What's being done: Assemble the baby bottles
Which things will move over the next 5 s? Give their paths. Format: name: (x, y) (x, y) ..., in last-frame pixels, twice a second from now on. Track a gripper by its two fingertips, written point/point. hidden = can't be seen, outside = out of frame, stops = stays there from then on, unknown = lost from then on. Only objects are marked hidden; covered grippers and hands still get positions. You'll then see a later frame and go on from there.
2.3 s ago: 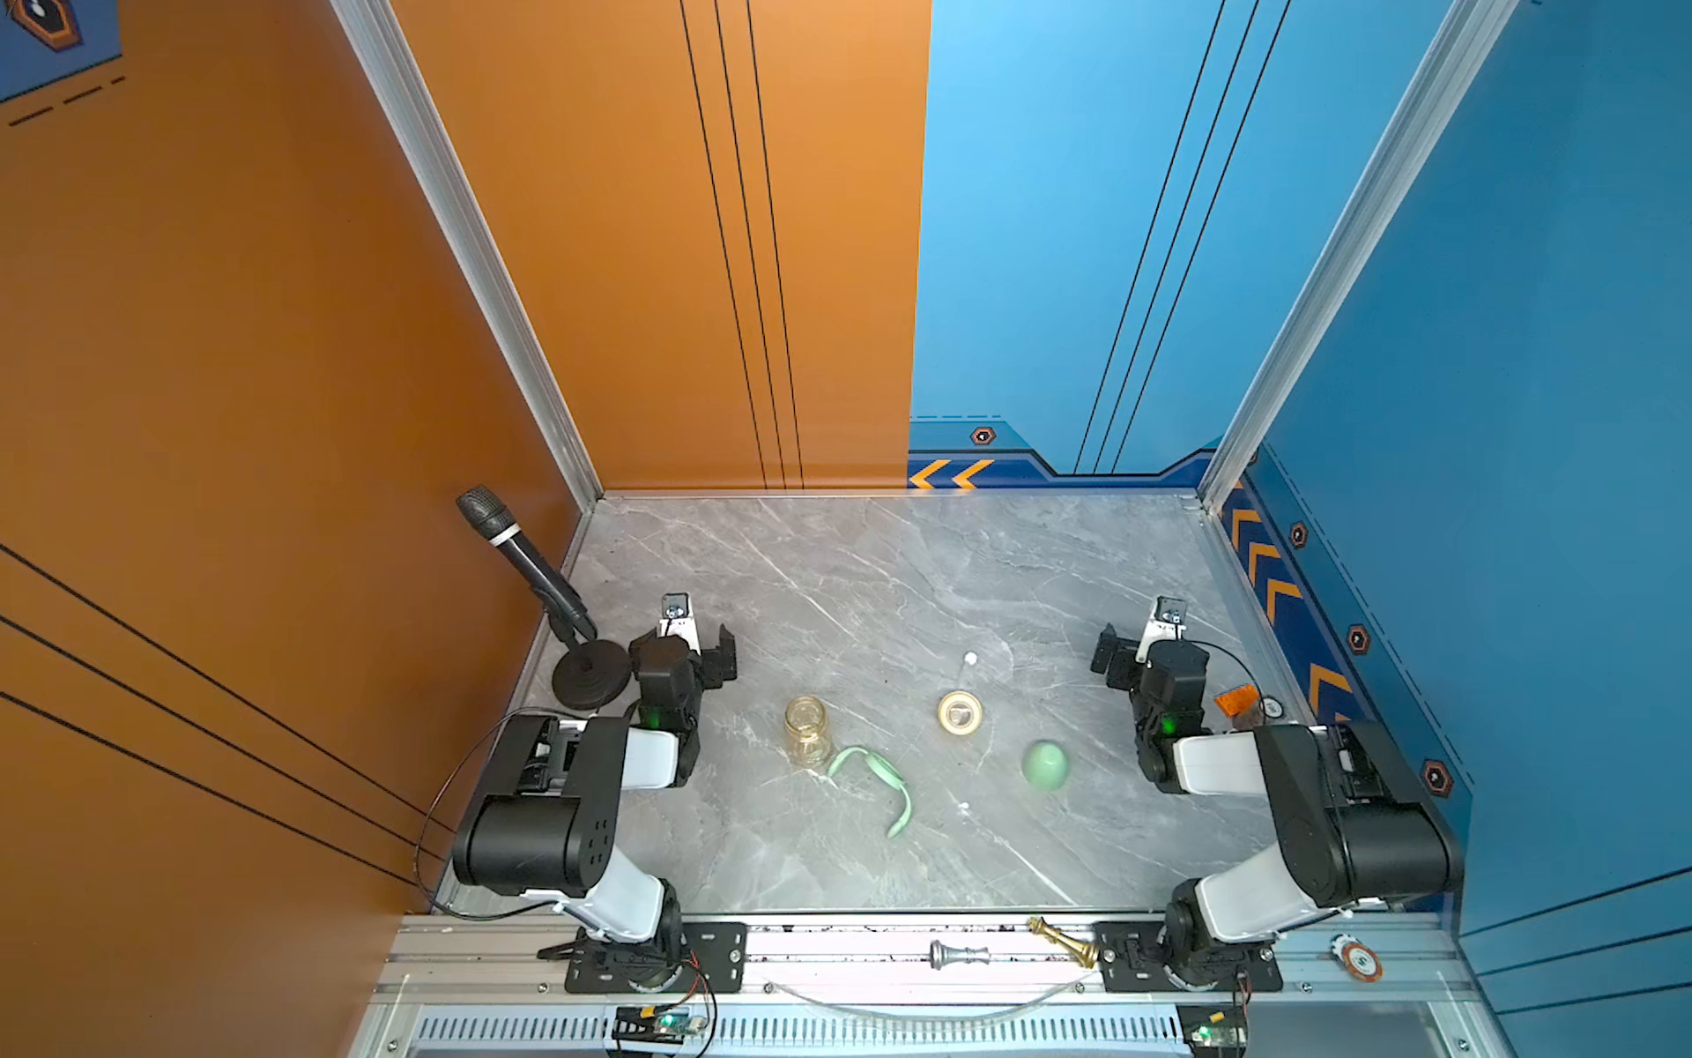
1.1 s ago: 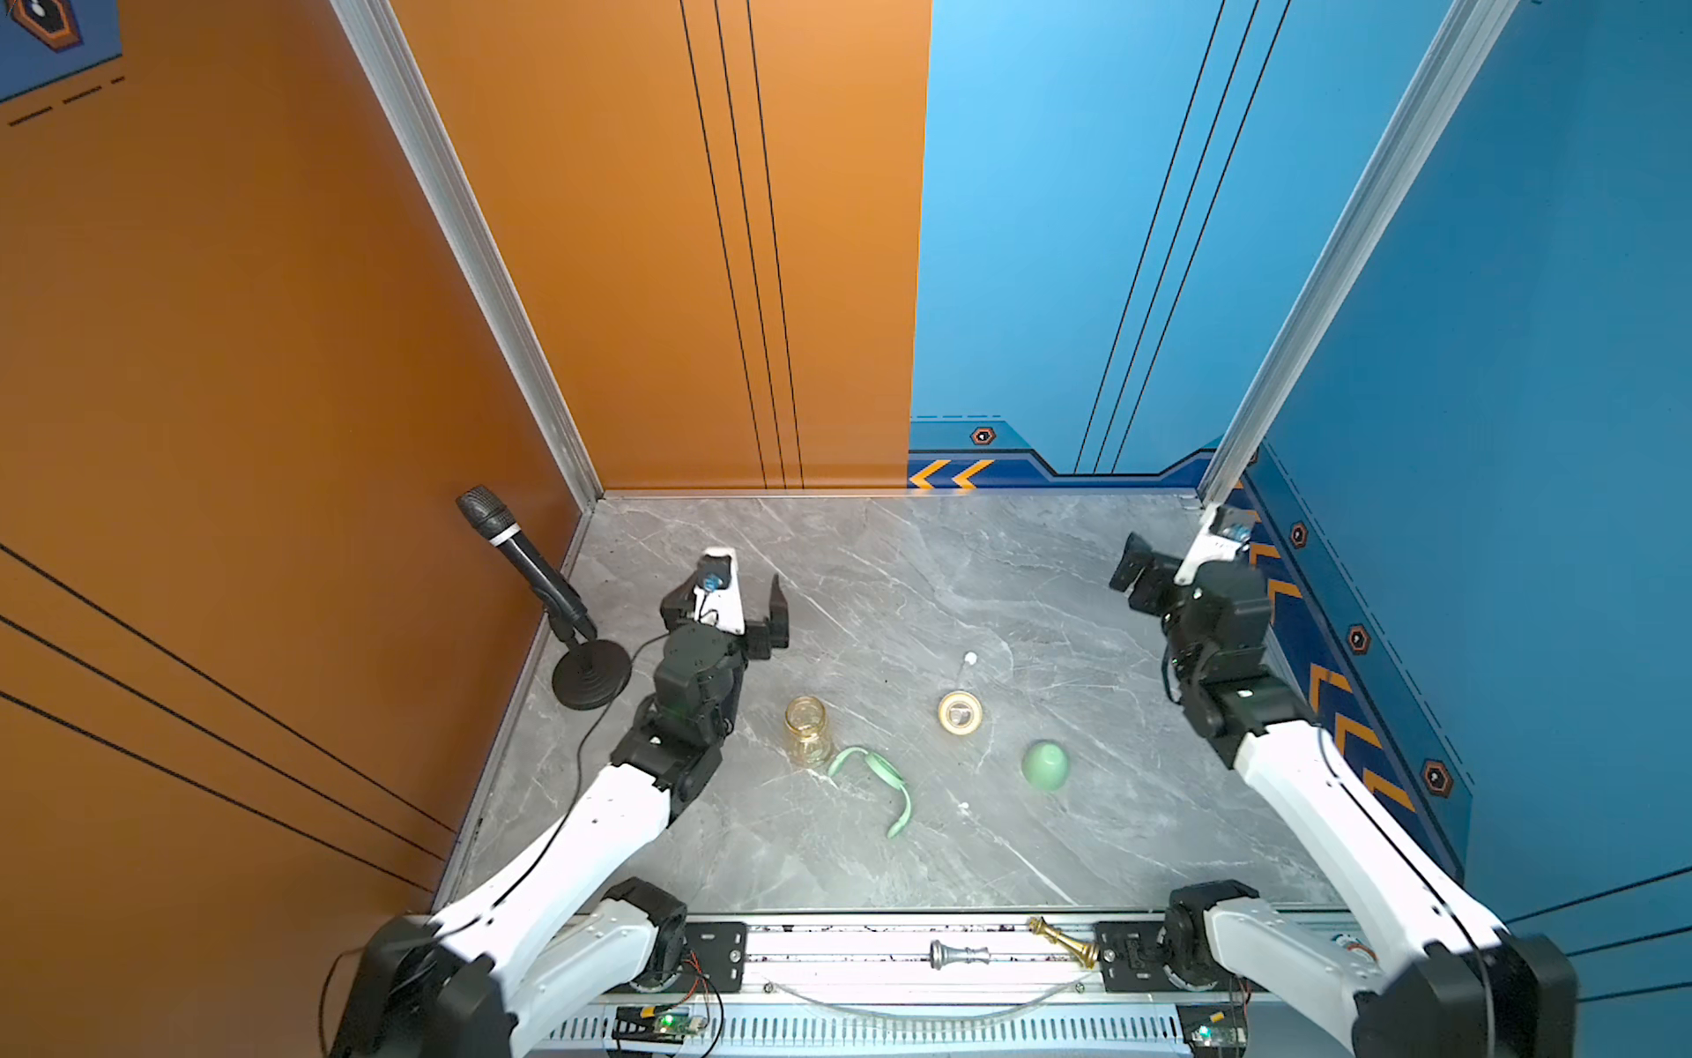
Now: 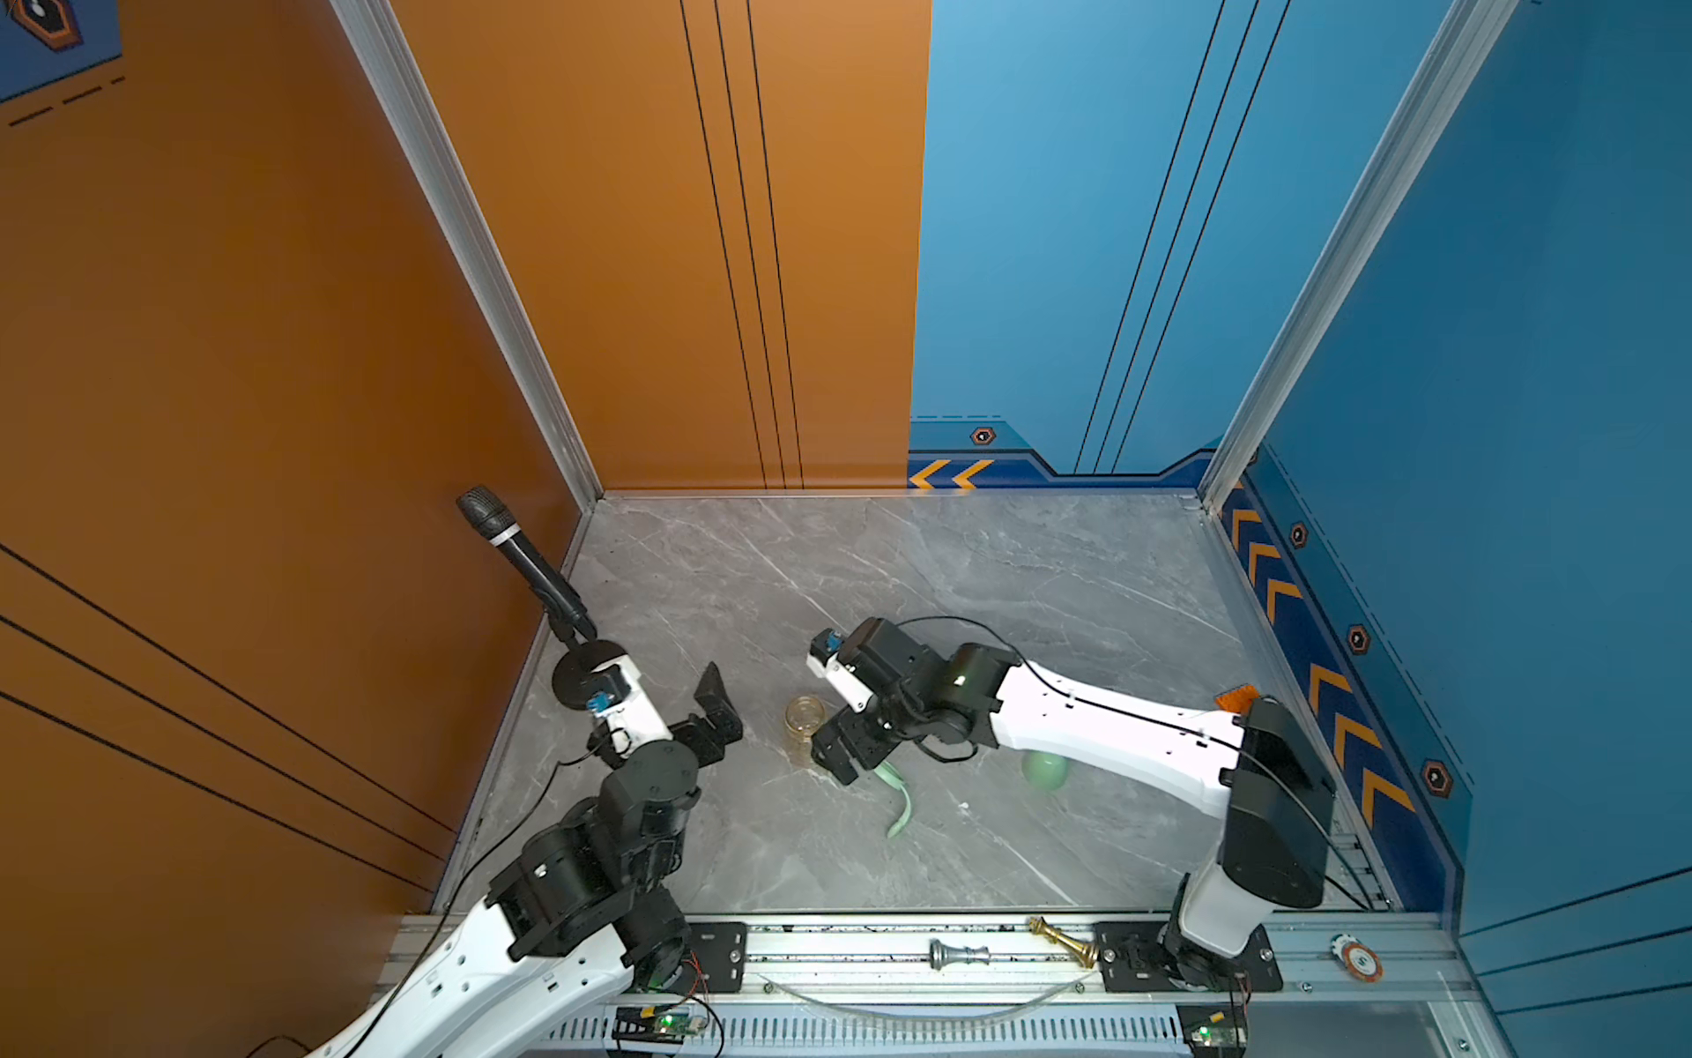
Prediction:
clear baby bottle: (806, 730) hidden hidden hidden (940, 618) (923, 629) (901, 638) (860, 639) (805, 648) (788, 655) (793, 656)
robot's left gripper: (639, 695)/(715, 667) (603, 691)/(681, 659) (634, 684)/(713, 664) (845, 614)/(901, 651) (907, 588)/(961, 654) (904, 588)/(959, 656) (912, 607)/(948, 657) (866, 617)/(906, 661) (787, 611)/(837, 656) (782, 622)/(833, 666) (784, 625)/(834, 669)
robot's right gripper: (816, 756)/(867, 710) (776, 746)/(827, 702) (800, 737)/(836, 707) (966, 574)/(1009, 554) (927, 626)/(963, 604) (905, 646)/(939, 624) (897, 649)/(931, 628) (1019, 532)/(1070, 545) (926, 721)/(968, 724) (904, 806)/(931, 808) (903, 812)/(916, 813)

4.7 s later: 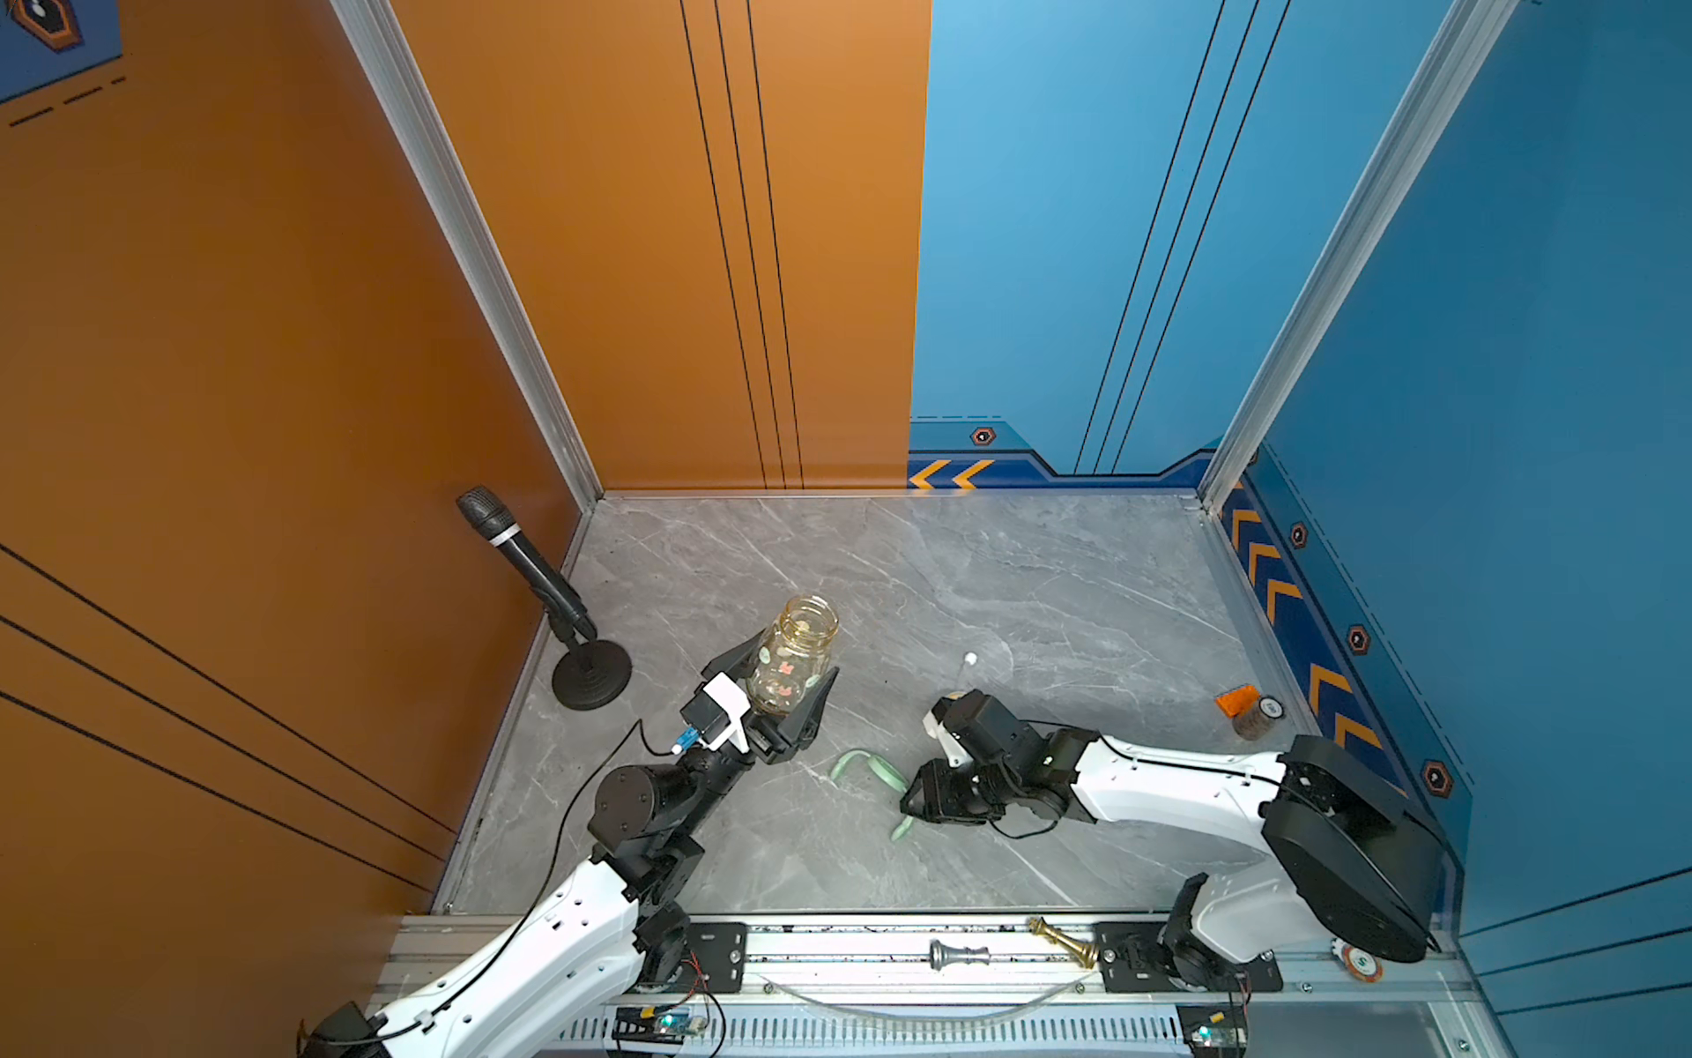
clear baby bottle: (793, 656) (793, 656) (872, 630) (886, 614) (883, 610) (880, 606) (870, 598) (863, 597) (842, 622) (812, 646) (800, 648)
green handle ring: (878, 780) (878, 778) (989, 513) (909, 558) (901, 565) (892, 571) (880, 574) (872, 582) (851, 609) (817, 633) (806, 637)
robot's left gripper: (784, 624)/(835, 668) (786, 625)/(836, 669) (865, 606)/(910, 649) (882, 588)/(929, 630) (883, 588)/(929, 629) (882, 586)/(927, 627) (879, 570)/(922, 612) (869, 563)/(913, 606) (843, 592)/(888, 643) (813, 611)/(859, 660) (802, 615)/(848, 663)
robot's right gripper: (902, 808)/(925, 810) (907, 805)/(914, 805) (1019, 556)/(1027, 555) (953, 583)/(962, 579) (944, 590)/(952, 585) (935, 599)/(943, 594) (919, 610)/(962, 575) (999, 577)/(1061, 540) (974, 627)/(1033, 629) (930, 713)/(993, 696) (934, 727)/(990, 702)

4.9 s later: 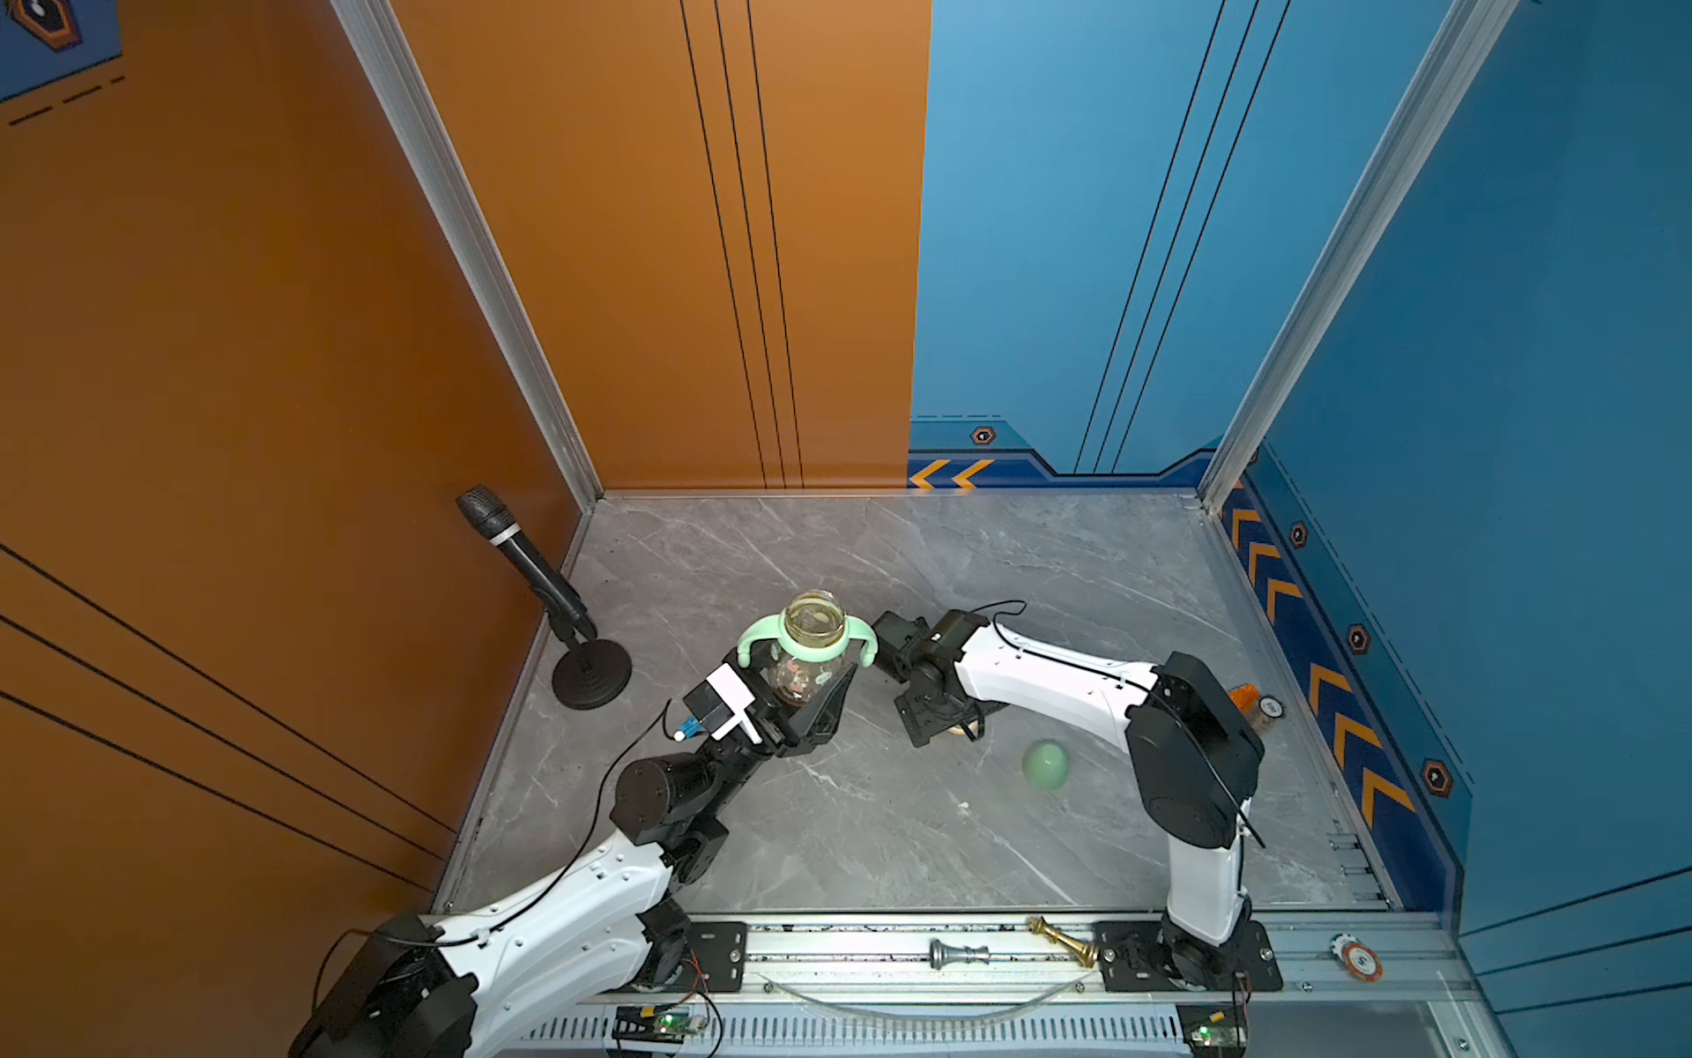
clear baby bottle: (801, 648) (797, 648) (794, 648) (799, 644) (827, 632) (840, 632) (861, 640) (868, 642) (872, 647) (872, 650) (871, 668)
green handle ring: (806, 637) (802, 637) (797, 635) (802, 631) (832, 616) (846, 616) (868, 625) (874, 626) (879, 631) (878, 634) (878, 651)
yellow nipple collar with straw: (960, 712) hidden hidden (981, 648) (1028, 523) (1004, 512) (988, 520) (971, 527) (957, 537) (929, 567) (911, 611)
robot's left gripper: (805, 615)/(851, 662) (800, 615)/(846, 662) (796, 612)/(841, 657) (796, 611)/(842, 655) (830, 599)/(875, 644) (841, 598)/(885, 643) (861, 608)/(902, 656) (869, 611)/(909, 659) (874, 612)/(914, 661) (875, 614)/(915, 663) (868, 629)/(907, 679)
robot's right gripper: (929, 724)/(986, 699) (936, 725)/(987, 707) (946, 718)/(984, 707) (957, 678)/(997, 669) (1012, 519)/(1053, 508) (978, 517)/(1007, 501) (964, 524)/(989, 510) (948, 533)/(973, 518) (937, 540)/(962, 524) (906, 574)/(933, 557) (893, 629)/(920, 608)

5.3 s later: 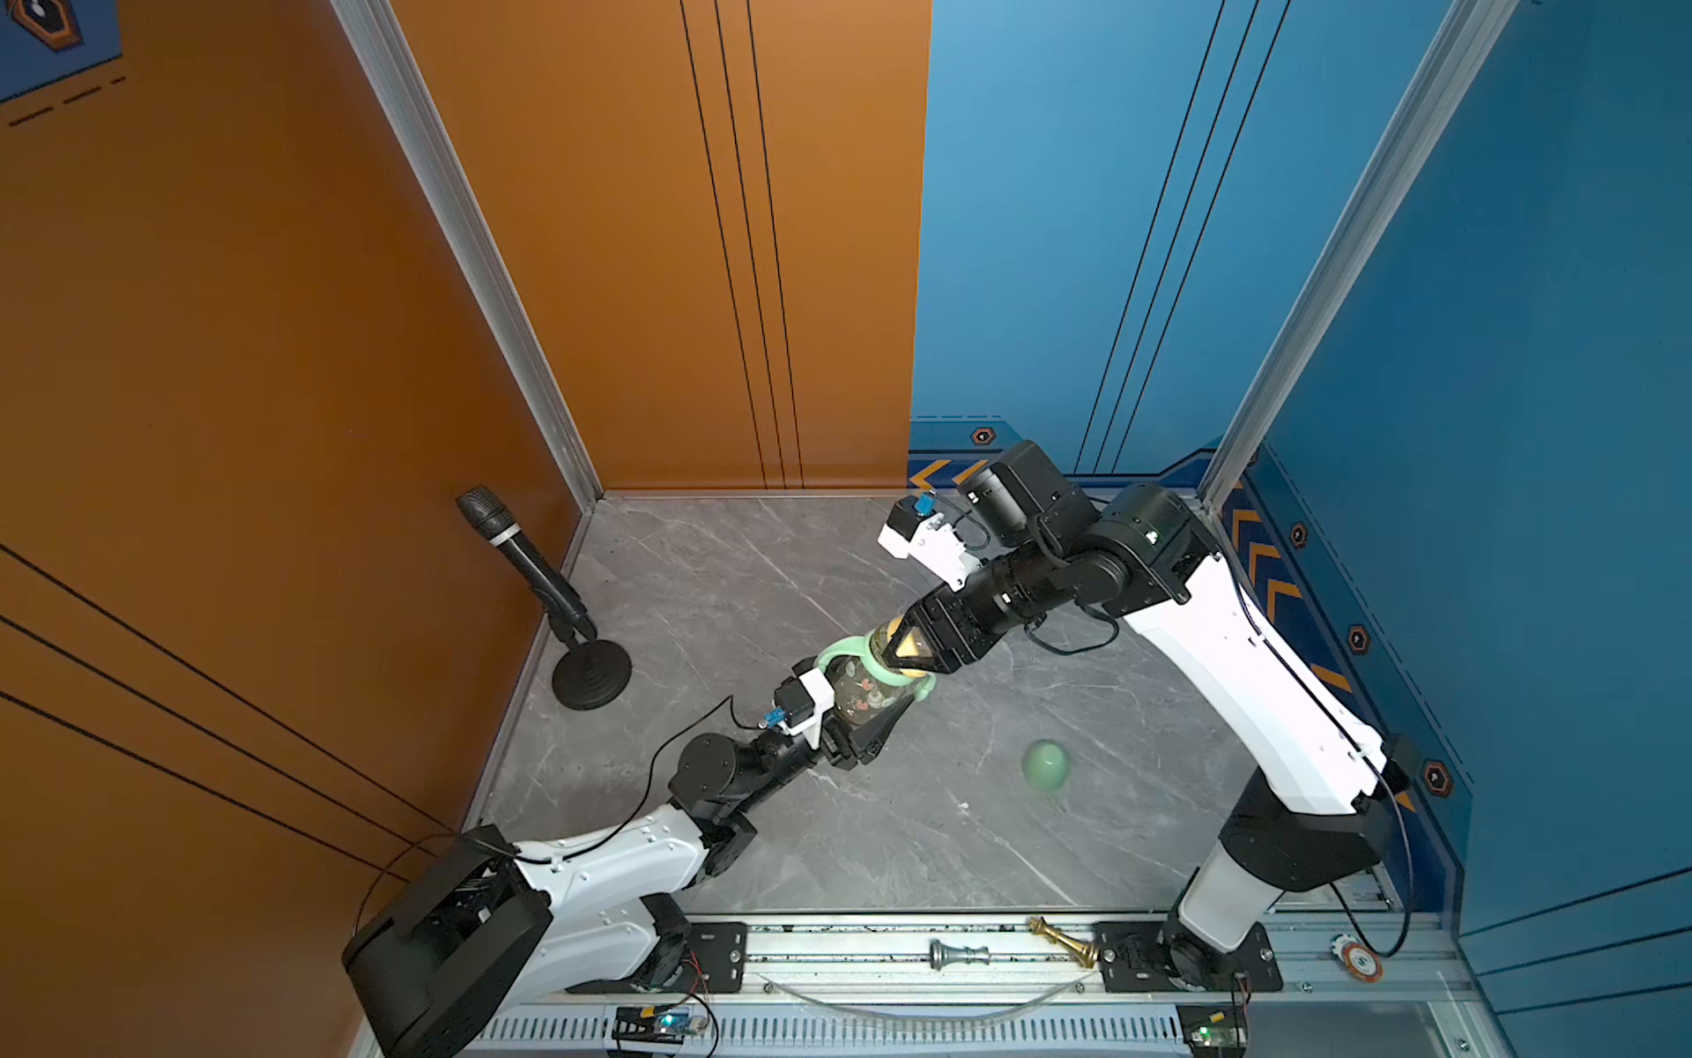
clear baby bottle: (870, 682) (882, 697) (892, 710) (896, 714) (899, 717) (897, 713) (890, 703) stops
green handle ring: (878, 664) (890, 679) (900, 694) (905, 699) (909, 704) (905, 699) (898, 690) stops
yellow nipple collar with straw: (901, 643) (908, 662) (914, 680) (920, 685) (927, 688) (924, 675) (912, 661) stops
robot's left gripper: (874, 645)/(911, 696) (889, 663)/(921, 716) (896, 673)/(926, 726) (901, 680)/(929, 733) (905, 683)/(932, 739) (901, 675)/(930, 731) (895, 668)/(926, 722) (888, 661)/(921, 715) stops
robot's right gripper: (890, 658)/(918, 635) (895, 683)/(924, 653) (902, 692)/(931, 659) (903, 701)/(932, 666) (877, 709)/(908, 667) (856, 668)/(905, 621) (866, 622)/(923, 586) (911, 622)/(969, 603) (936, 663)/(984, 633) (928, 677)/(963, 638) (892, 647)/(922, 616)

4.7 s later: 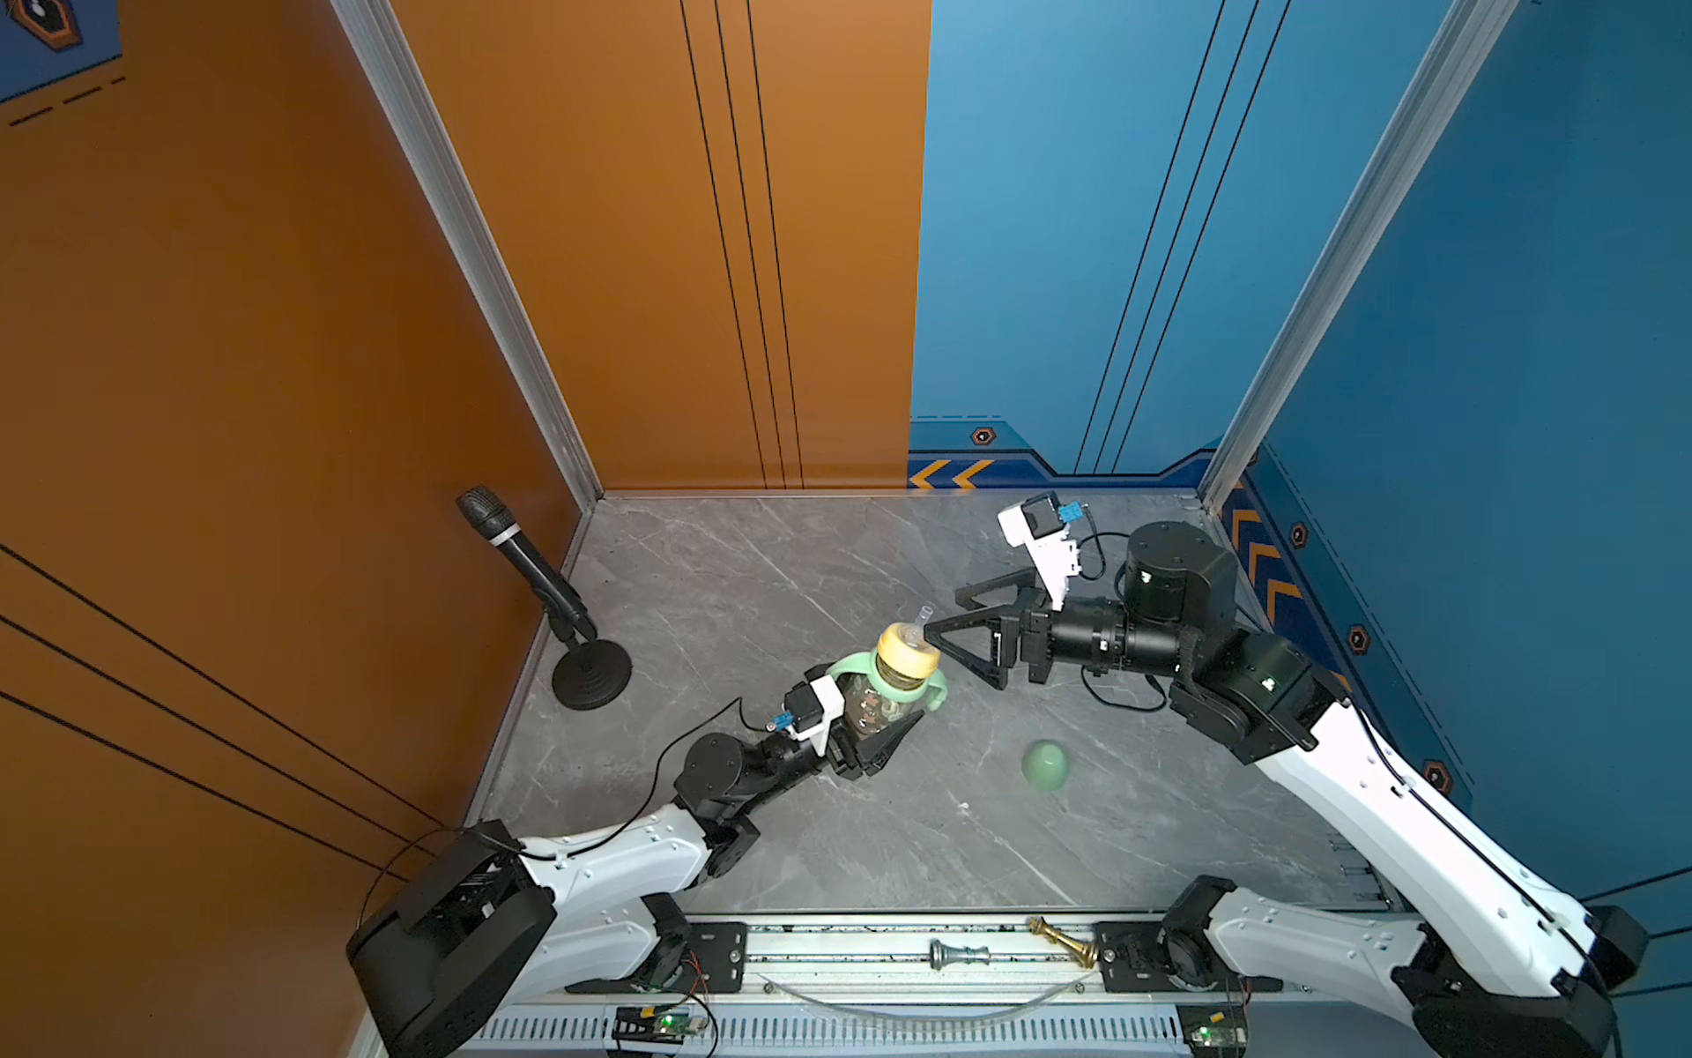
clear baby bottle: (883, 696) (886, 693) (886, 690) (888, 689) (888, 685) (870, 674) (867, 682) (865, 683) (888, 730) (888, 752) (888, 756)
green handle ring: (894, 680) (894, 677) (894, 674) (901, 673) (899, 669) (880, 653) (878, 661) (873, 666) (899, 719) (903, 741) (904, 746)
yellow nipple collar with straw: (907, 653) (907, 653) (909, 651) (919, 650) (917, 648) (899, 635) (896, 640) (890, 642) (920, 698) (927, 725) (928, 728)
robot's left gripper: (888, 656)/(921, 711) (890, 655)/(923, 709) (891, 653)/(924, 706) (899, 662)/(926, 716) (890, 652)/(925, 702) (865, 637)/(910, 678) (865, 639)/(911, 682) (864, 645)/(901, 693) (896, 700)/(918, 756) (900, 724)/(919, 783) (898, 727)/(917, 785)
robot's right gripper: (927, 631)/(956, 598) (890, 648)/(918, 624) (895, 651)/(915, 629) (910, 670)/(924, 634) (901, 659)/(916, 628) (880, 626)/(914, 619) (864, 608)/(922, 608) (979, 587)/(1028, 560) (983, 738)/(976, 650) (949, 768)/(932, 691) (931, 756)/(919, 691)

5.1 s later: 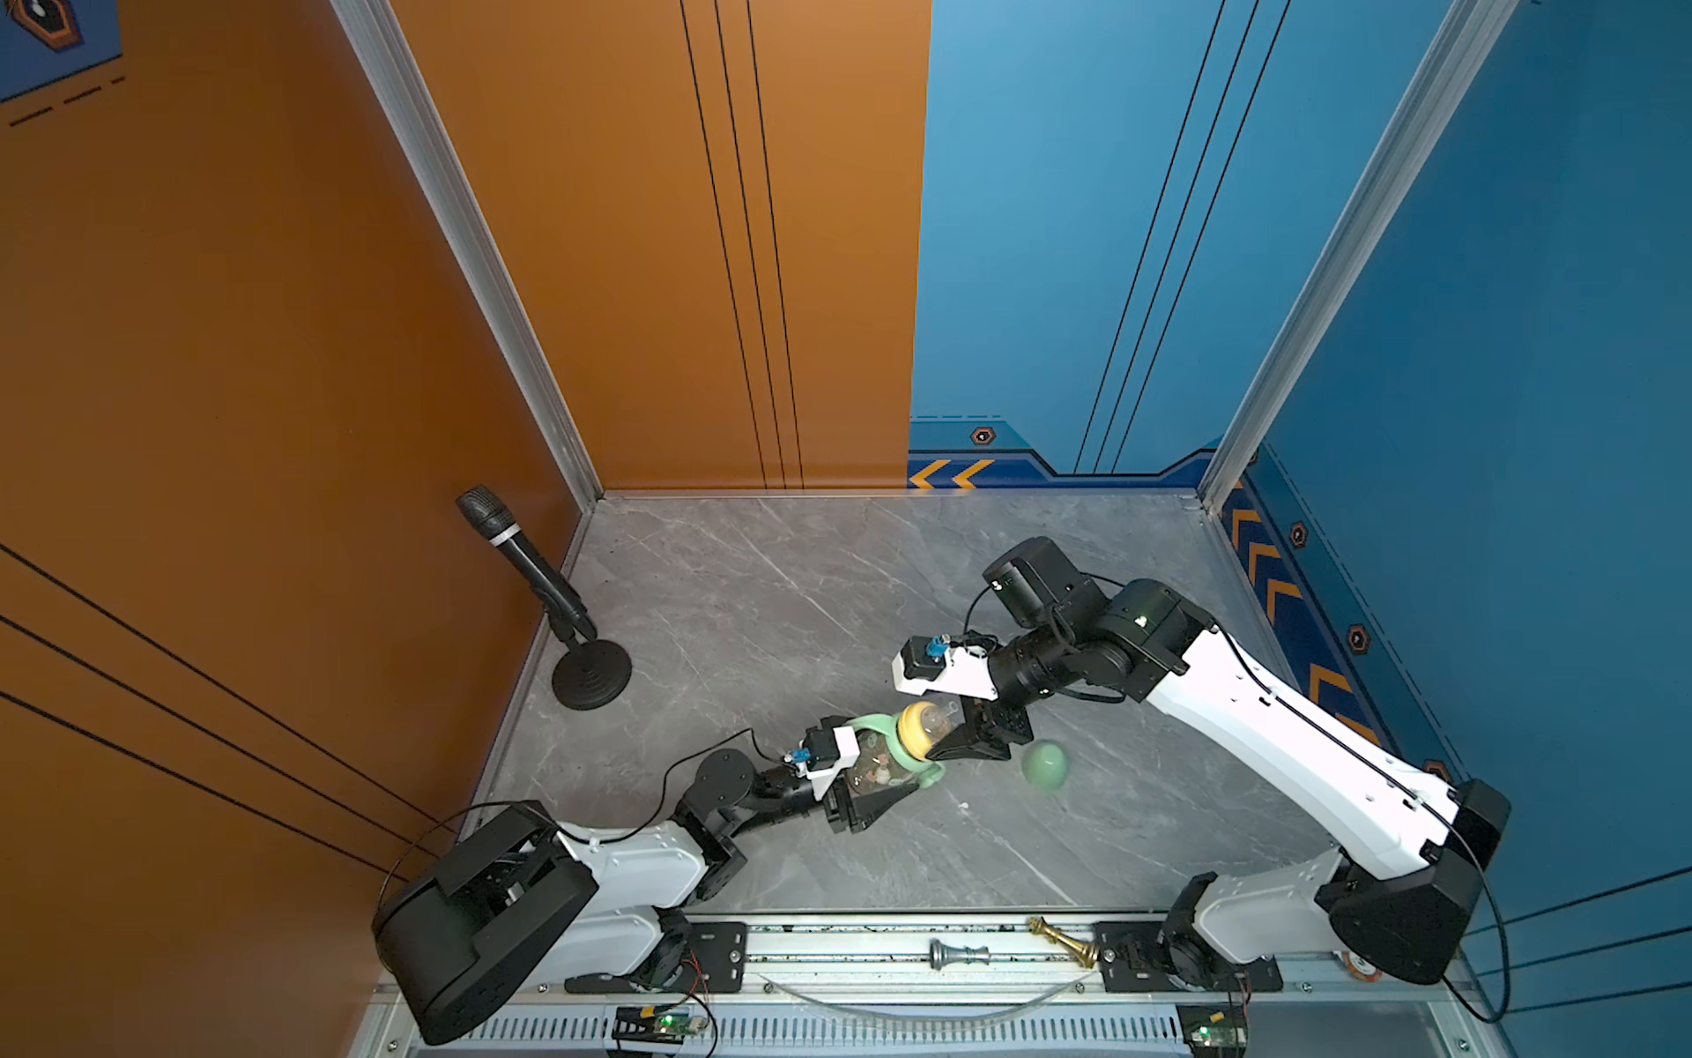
clear baby bottle: (888, 756) (875, 735) (864, 725) (873, 729) (882, 740) (883, 743) (872, 734) (864, 717) (864, 704) (873, 707) (891, 717)
green handle ring: (904, 746) (888, 719) (875, 709) (884, 715) (892, 726) (894, 730) (883, 718) (874, 701) (874, 690) (884, 693) (904, 705)
yellow nipple collar with straw: (928, 727) (904, 701) (899, 690) (903, 695) (912, 705) (915, 709) (905, 700) (897, 683) (891, 668) (900, 672) (924, 687)
robot's left gripper: (898, 726)/(917, 785) (880, 701)/(908, 752) (861, 689)/(897, 735) (872, 692)/(902, 743) (888, 706)/(909, 761) (890, 709)/(910, 765) (884, 703)/(908, 757) (864, 675)/(901, 720) (860, 671)/(900, 715) (892, 685)/(913, 737) (908, 696)/(924, 751)
robot's right gripper: (930, 755)/(919, 695) (897, 714)/(911, 681) (883, 642)/(923, 644) (955, 627)/(987, 594) (936, 713)/(913, 632) (919, 737)/(895, 674) (907, 729)/(895, 685) (843, 660)/(858, 655) (870, 541)/(915, 549) (987, 710)/(985, 636) (939, 723)/(916, 651)

